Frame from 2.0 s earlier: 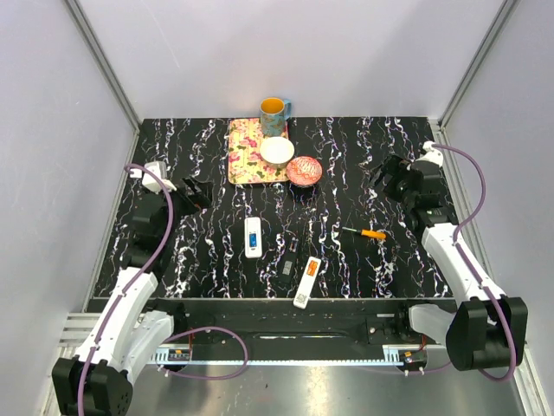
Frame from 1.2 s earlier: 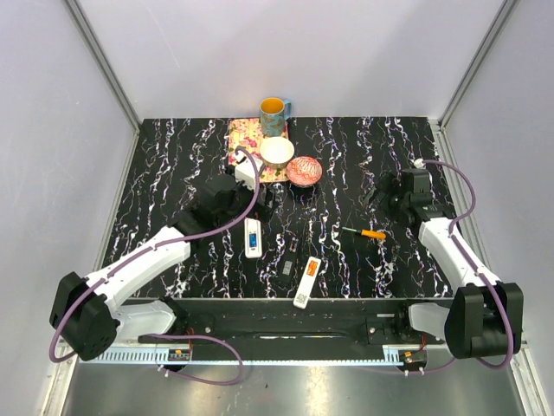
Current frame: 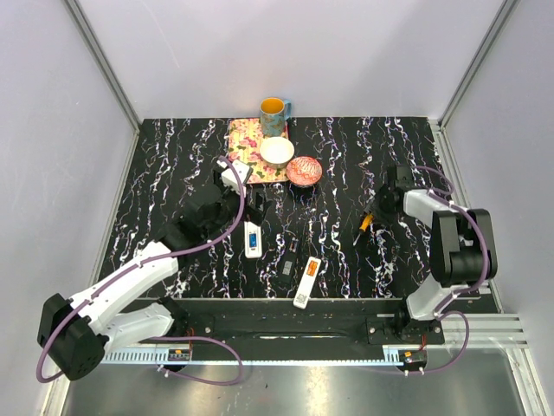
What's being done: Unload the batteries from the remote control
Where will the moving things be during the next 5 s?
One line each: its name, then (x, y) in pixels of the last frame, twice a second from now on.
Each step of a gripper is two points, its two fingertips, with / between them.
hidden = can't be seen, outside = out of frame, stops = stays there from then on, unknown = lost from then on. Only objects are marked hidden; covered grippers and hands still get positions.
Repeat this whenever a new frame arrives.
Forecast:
orange-handled screwdriver: (364, 227) (364, 225) (358, 226) (355, 228) (349, 223) (342, 214) (334, 205) (318, 190) (309, 183) stops
robot's left gripper: (244, 185)/(271, 200) (243, 185)/(270, 199) (243, 185)/(270, 199) (244, 186)/(271, 200) (279, 189)/(301, 203) (320, 196)/(337, 208) (332, 211)/(336, 214) (322, 206)/(324, 208) (311, 193)/(312, 195) (317, 194)/(317, 196) (318, 197)/(317, 199)
robot's right gripper: (364, 215)/(374, 222) (363, 211)/(370, 215) (356, 216)/(363, 219) (358, 218)/(359, 218) (345, 202)/(346, 202) (335, 194)/(336, 194) (336, 194)/(337, 194) (325, 189)/(344, 198) (315, 178)/(328, 179) (312, 179)/(313, 175) (312, 178)/(312, 175)

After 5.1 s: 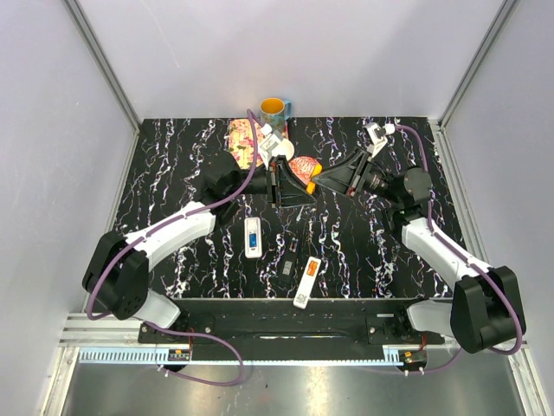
orange-handled screwdriver: (312, 185) (310, 187) (312, 191) (312, 196) (313, 199) (314, 201) (316, 202) (325, 199) (340, 199) (342, 200) (337, 201)
wide white remote control: (253, 237) (253, 237) (253, 237) (253, 237) (253, 237) (254, 236) (263, 234) (299, 229) (319, 228) (325, 226) (325, 226)
robot's left gripper: (318, 197)/(317, 200) (317, 195)/(318, 203) (272, 184)/(292, 199) (233, 226)/(260, 231) (236, 237)/(259, 241) (248, 235)/(261, 238) (255, 231)/(268, 237) (296, 223)/(306, 233) (319, 222)/(325, 234) (321, 217)/(332, 237) (292, 195)/(309, 210)
robot's right gripper: (312, 177)/(311, 175) (309, 178)/(309, 178) (313, 181)/(313, 181) (314, 187)/(314, 187) (314, 190)/(314, 190) (315, 192)/(315, 192) (317, 194)/(317, 194) (328, 189)/(329, 189) (345, 190)/(345, 190) stops

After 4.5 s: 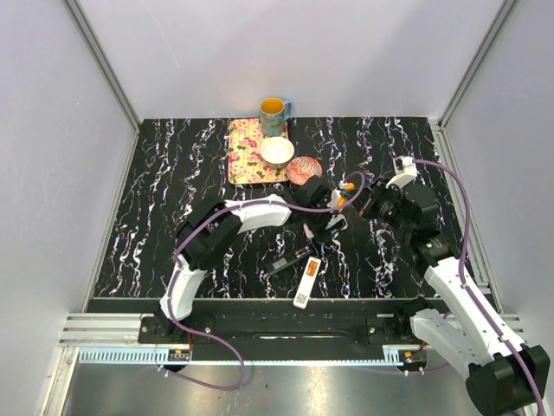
robot's left gripper: (321, 217)/(331, 237) (289, 195)/(306, 209) (275, 214)/(289, 221) (293, 209)/(307, 220) (302, 217)/(316, 233) (306, 218)/(318, 233) (308, 220)/(319, 234) (309, 221)/(320, 235) stops

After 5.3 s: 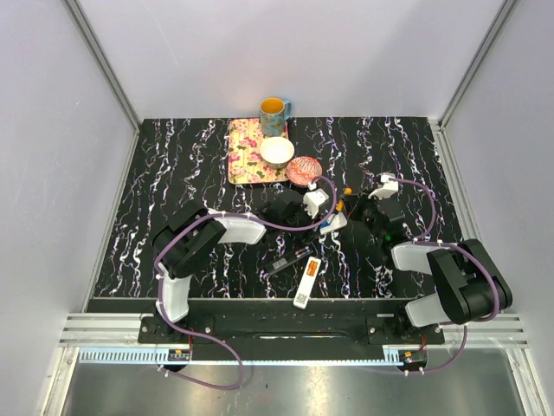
robot's left gripper: (310, 224)/(320, 235) (310, 224)/(320, 235) (310, 224)/(320, 235) (310, 224)/(320, 235) (311, 224)/(320, 235) (311, 224)/(320, 235) (311, 225)/(320, 235) (311, 224)/(321, 235) (312, 224)/(321, 235) (302, 226)/(319, 245) (280, 227)/(298, 241)
robot's right gripper: (345, 196)/(345, 196) (344, 195)/(344, 195) (336, 196)/(337, 196) (343, 195)/(344, 195) (344, 192)/(345, 193) (342, 192)/(343, 192) (342, 192)/(343, 192) (339, 190)/(339, 191) (334, 193)/(334, 194) (336, 188)/(337, 188) (334, 192)/(335, 192)

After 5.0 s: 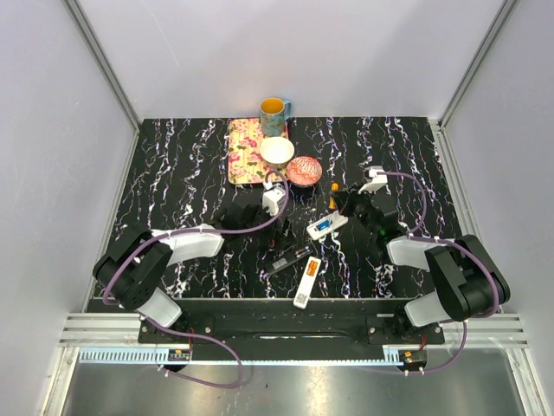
orange-handled screwdriver: (332, 200) (327, 201) (320, 203) (321, 203) (330, 197) (334, 193) (336, 189) (339, 191) (339, 193) (335, 200) (332, 204)
robot's left gripper: (279, 228)/(297, 241) (281, 228)/(297, 239) (284, 228)/(298, 240) (284, 229)/(299, 241) (285, 232)/(299, 243) (288, 230)/(302, 240) (300, 219)/(313, 228) (312, 217)/(323, 223) (318, 219)/(328, 225) stops
robot's right gripper: (334, 192)/(334, 192) (327, 194)/(328, 194) (319, 195)/(320, 195) (320, 195)/(321, 195) (331, 189)/(332, 189) (337, 183)/(338, 183) (338, 178)/(339, 177) (344, 184)/(345, 184) (342, 185)/(343, 185) (338, 192)/(339, 192) (334, 196)/(335, 196)

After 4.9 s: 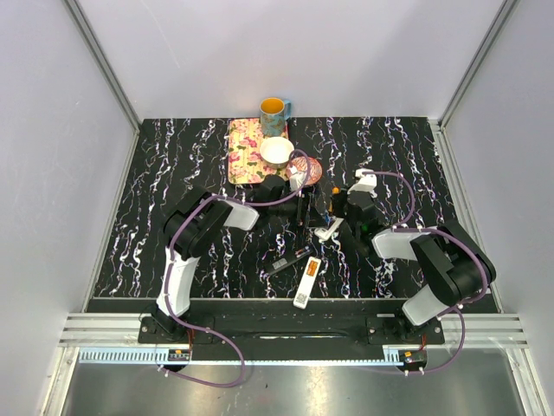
orange-handled screwdriver: (332, 204) (330, 203) (327, 199) (338, 199) (341, 199) (341, 203) (341, 206) (340, 206) (340, 207) (342, 211) (346, 209)
robot's left gripper: (317, 219)/(327, 223) (312, 217)/(322, 221) (310, 218)/(320, 223) (317, 223)/(326, 228) (322, 232)/(330, 238) (318, 228)/(327, 233) (324, 219)/(333, 224) (325, 223)/(333, 226) (327, 225)/(332, 227) (328, 225)/(332, 227) (324, 220)/(333, 225)
robot's right gripper: (335, 196)/(335, 196) (332, 195)/(333, 195) (330, 191)/(331, 191) (342, 191)/(343, 191) (346, 191)/(346, 191) (345, 195)/(346, 195) (346, 197)/(347, 197) (345, 198)/(346, 198) (344, 199)/(345, 199) (347, 204)/(348, 204) (351, 200)/(351, 200)

